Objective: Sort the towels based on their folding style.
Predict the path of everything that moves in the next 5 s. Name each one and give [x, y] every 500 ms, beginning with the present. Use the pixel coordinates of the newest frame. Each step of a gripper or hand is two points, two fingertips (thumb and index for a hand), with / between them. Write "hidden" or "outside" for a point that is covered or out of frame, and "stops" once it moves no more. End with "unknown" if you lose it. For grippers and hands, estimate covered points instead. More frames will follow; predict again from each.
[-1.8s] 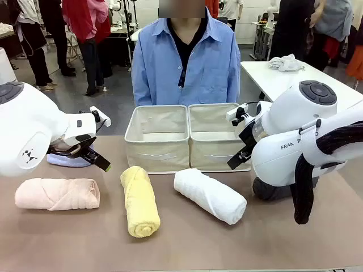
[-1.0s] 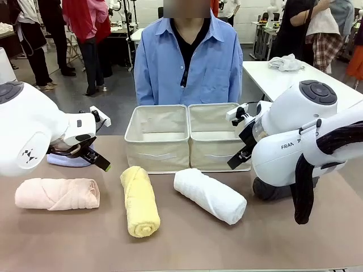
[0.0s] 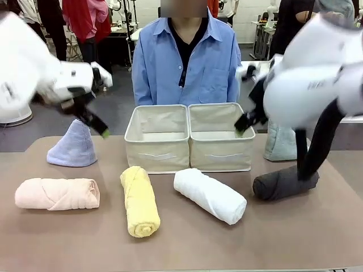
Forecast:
hand on the left: outside outside outside outside outside outside outside outside [134, 86]/[132, 94] [86, 164]/[77, 182] [77, 180]/[64, 198]
robot's left gripper: [107, 134]/[89, 120] [90, 85]/[72, 72] [91, 90]/[74, 77] [58, 69]/[61, 67] [3, 77]/[13, 83] outside/[1, 81] outside outside outside outside outside
robot's right gripper: [261, 121]/[239, 131] [268, 64]/[239, 74] [269, 70]/[241, 80] [302, 65]/[288, 58] [353, 81]/[352, 67] outside outside outside outside outside [330, 96]/[326, 101]

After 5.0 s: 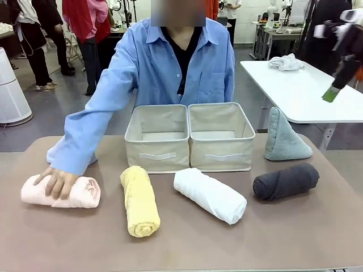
rolled pink towel: [61, 192] [112, 92] [169, 77] [217, 112] [216, 122] [216, 127] stops
triangular folded green towel: [284, 140] [284, 140] [284, 140] [284, 140] [284, 140] [284, 140] [284, 140] [284, 140] [290, 126] [299, 103] [301, 87]
hand on the left: [77, 180]/[64, 198] [112, 88]/[110, 100] [167, 73]/[170, 82] [223, 103]/[227, 113] [225, 116]/[228, 126] [225, 120]/[227, 134] [225, 116]/[228, 133] [200, 88]/[202, 97] outside outside outside
robot's right gripper: [330, 96]/[326, 101] [310, 94]/[311, 100] [302, 87]/[305, 97] [286, 97]/[299, 108] [279, 105]/[291, 115] [272, 112]/[281, 121] [276, 122]/[278, 123] [277, 122]/[280, 125] [280, 118]/[282, 119] [296, 71]/[296, 73] [299, 61]/[299, 62]

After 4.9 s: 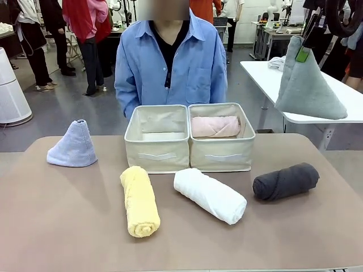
rolled dark gray towel: [286, 182] [286, 182] [286, 182] [283, 180] [266, 168] [242, 149] [217, 130] [217, 135] stops
triangular folded green towel: [306, 87] [283, 91] [306, 88] [354, 107] [361, 121] [360, 118] [359, 116] [354, 113] [329, 98] [316, 99] [305, 98]
hand on the left: outside outside [247, 135]/[255, 141] [281, 166]/[291, 179] [269, 160]/[276, 176] [243, 142]/[247, 157] [216, 124]/[218, 137] [221, 128]/[224, 138] [216, 111]/[210, 122] [174, 65]/[177, 68] [171, 63]/[174, 66]
robot's right gripper: [300, 60]/[300, 61] [286, 63]/[286, 64] [275, 69]/[275, 71] outside outside outside outside outside [318, 69]/[318, 71] [311, 70]/[312, 72] [306, 71]/[307, 73]

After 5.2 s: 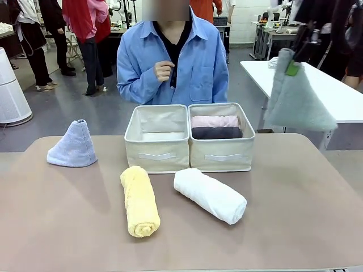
rolled white towel: [210, 196] [210, 196] [210, 196] [209, 185] [216, 117] [219, 125] [218, 137] [218, 142] stops
triangular folded green towel: [296, 99] [259, 101] [347, 91] [334, 95] [332, 94] [326, 93] [312, 91] [307, 90] [295, 89] [265, 87] [236, 86]
hand on the left: [171, 63]/[174, 66] [178, 62]/[181, 63] [175, 65]/[178, 67] [177, 66]/[180, 69] [185, 70]/[189, 73] [194, 90]/[198, 95] [192, 97]/[196, 104] [191, 99]/[195, 107] [190, 95]/[194, 101] [187, 84]/[191, 89] [184, 74]/[188, 77]
hand on the right: outside [193, 78]/[192, 84] [184, 183]/[197, 192] [191, 183]/[203, 190] [208, 113]/[213, 122] [212, 124]/[214, 132] [208, 135]/[213, 141] [204, 135]/[211, 140] [200, 124]/[208, 128] [197, 107]/[202, 112] [194, 91]/[197, 95]
robot's right gripper: [289, 72]/[289, 75] [254, 78]/[255, 80] [345, 57]/[347, 60] [326, 66]/[328, 69] [327, 64]/[329, 68] [319, 63]/[321, 66] [300, 61]/[301, 64] [299, 60]/[301, 63] [299, 60]/[300, 63] [255, 61]/[255, 64] [208, 59]/[208, 62]

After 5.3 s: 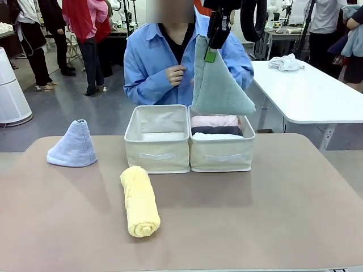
rolled yellow towel: [140, 202] [150, 172] [160, 142] [170, 112] [209, 105] [219, 127] [219, 140] [218, 146] stops
triangular folded green towel: [218, 85] [234, 86] [251, 86] [267, 87] [269, 85] [268, 86] [251, 81] [226, 72] [208, 74] [188, 80] [164, 95]
hand on the left: [182, 67]/[186, 69] [184, 68]/[188, 70] [186, 69]/[190, 71] [188, 70]/[192, 71] [195, 80]/[199, 84] [200, 94]/[204, 101] [200, 100]/[205, 108] [200, 100]/[204, 108] outside outside [189, 72]/[193, 74]
hand on the right: [192, 80]/[193, 86] [184, 87]/[182, 95] [176, 93]/[171, 104] [168, 100]/[159, 114] [203, 95]/[200, 107] [211, 124]/[216, 131] [208, 137]/[217, 144] [202, 137]/[209, 145] outside outside outside
robot's right gripper: [208, 59]/[209, 61] [189, 66]/[190, 68] [256, 38]/[256, 42] [249, 56]/[249, 60] [251, 53]/[251, 57] [249, 55]/[249, 59] [246, 55]/[247, 59] [212, 46]/[212, 50] [183, 52]/[184, 56] [175, 56]/[175, 59] [150, 75]/[151, 78]

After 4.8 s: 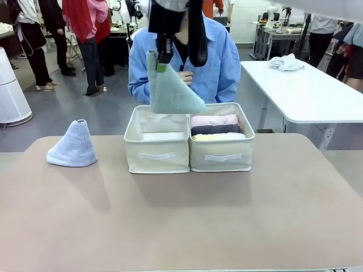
triangular folded green towel: [171, 89] [153, 103] [151, 116] [152, 126] [152, 135] [151, 141] [148, 142] stops
hand on the left: [189, 73]/[193, 74] [189, 71]/[193, 74] [195, 72]/[199, 74] [195, 72]/[198, 74] [193, 73]/[196, 75] [191, 74]/[195, 76] [190, 74]/[194, 76] [189, 75]/[193, 78] [189, 82]/[193, 84] outside outside
robot's right gripper: [159, 68]/[159, 72] [141, 83]/[141, 86] [140, 96]/[140, 98] [141, 108]/[141, 110] [141, 117]/[141, 119] [141, 122]/[141, 127] [138, 117]/[139, 125] [140, 113]/[141, 123] [151, 109]/[154, 116] [202, 83]/[203, 85] [252, 94]/[247, 96]

